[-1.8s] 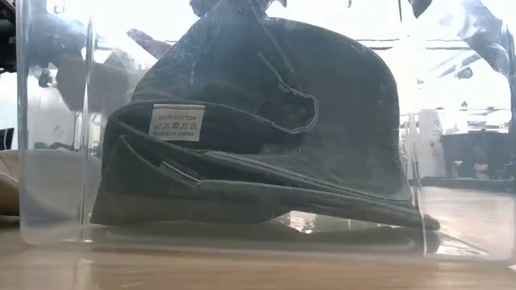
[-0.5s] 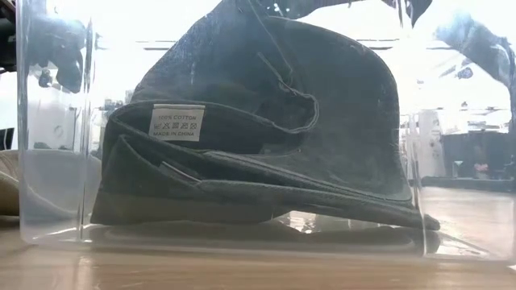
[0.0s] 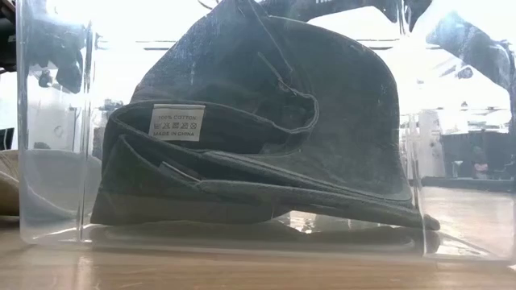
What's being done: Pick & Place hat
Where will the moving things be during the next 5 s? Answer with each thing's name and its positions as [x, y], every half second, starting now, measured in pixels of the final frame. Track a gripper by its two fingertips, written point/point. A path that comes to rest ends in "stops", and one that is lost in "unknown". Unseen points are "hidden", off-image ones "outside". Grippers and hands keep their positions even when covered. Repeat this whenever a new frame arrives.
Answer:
beige baseball cap: [36, 184] [36, 184] [36, 184] [36, 184] [36, 184] [31, 184] [24, 185] [22, 185] [20, 184] [26, 169] [46, 133]
left gripper: [64, 90]/[79, 90] [64, 90]/[79, 92] [59, 102]/[75, 103] [53, 113]/[71, 112] [44, 131]/[71, 129] [31, 157]/[64, 156] [17, 167]/[48, 164] [13, 165]/[37, 163] [8, 164]/[25, 162] [17, 143]/[30, 142] [48, 96]/[60, 94]
right gripper: [242, 97]/[270, 97] [238, 93]/[266, 93] [222, 72]/[250, 75] [212, 55]/[240, 59] [218, 52]/[246, 56] stops

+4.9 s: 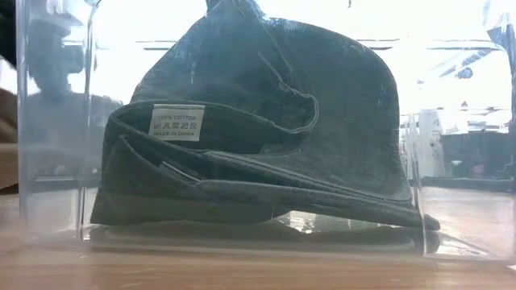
beige baseball cap: [39, 140] [75, 105] [105, 88] [134, 75] [163, 68] [191, 70] [197, 61] [216, 71] hidden hidden hidden
left gripper: [42, 105]/[55, 103] [70, 60]/[82, 57] [98, 42]/[110, 39] [127, 31]/[138, 27] [155, 25]/[166, 21] [183, 28]/[194, 24] [193, 22]/[204, 17] [210, 31]/[221, 26] outside outside outside
right gripper: [218, 52]/[246, 56] [214, 52]/[243, 56] [208, 51]/[237, 55] [202, 49]/[230, 53] [199, 48]/[225, 52] [201, 48]/[222, 52] [210, 47]/[225, 50] [231, 62]/[243, 63] [252, 88]/[264, 88] [262, 105]/[274, 105] [270, 113]/[282, 113]

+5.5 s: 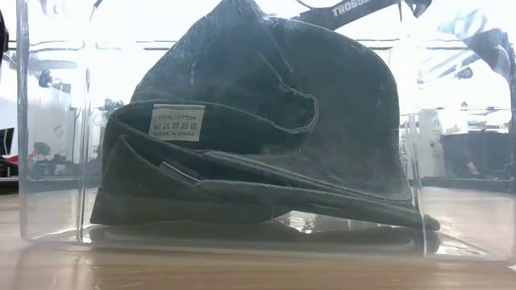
right gripper: [266, 113]/[286, 113] [246, 97]/[274, 97] [254, 101]/[282, 101] [258, 105]/[286, 105] [266, 113]/[294, 113] [266, 113]/[294, 113] [246, 97]/[274, 97] [223, 67]/[252, 69] [247, 41]/[271, 43] [302, 21]/[318, 20] [352, 9]/[369, 3]

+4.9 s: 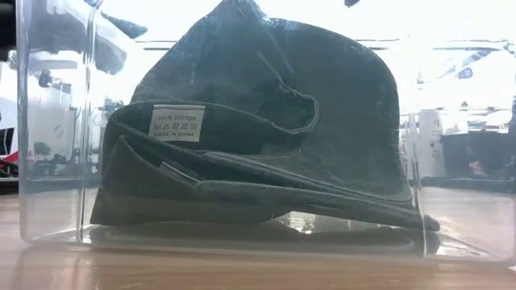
left gripper: [133, 37]/[148, 30] [110, 81]/[132, 53] [100, 92]/[125, 60] [95, 95]/[120, 63] [93, 101]/[121, 65] stops
right gripper: [347, 6]/[356, 2] [374, 22]/[417, 5] [398, 58]/[437, 41] [419, 90]/[441, 74] [425, 89]/[426, 62] [426, 93]/[421, 66] [426, 95]/[421, 67] stops

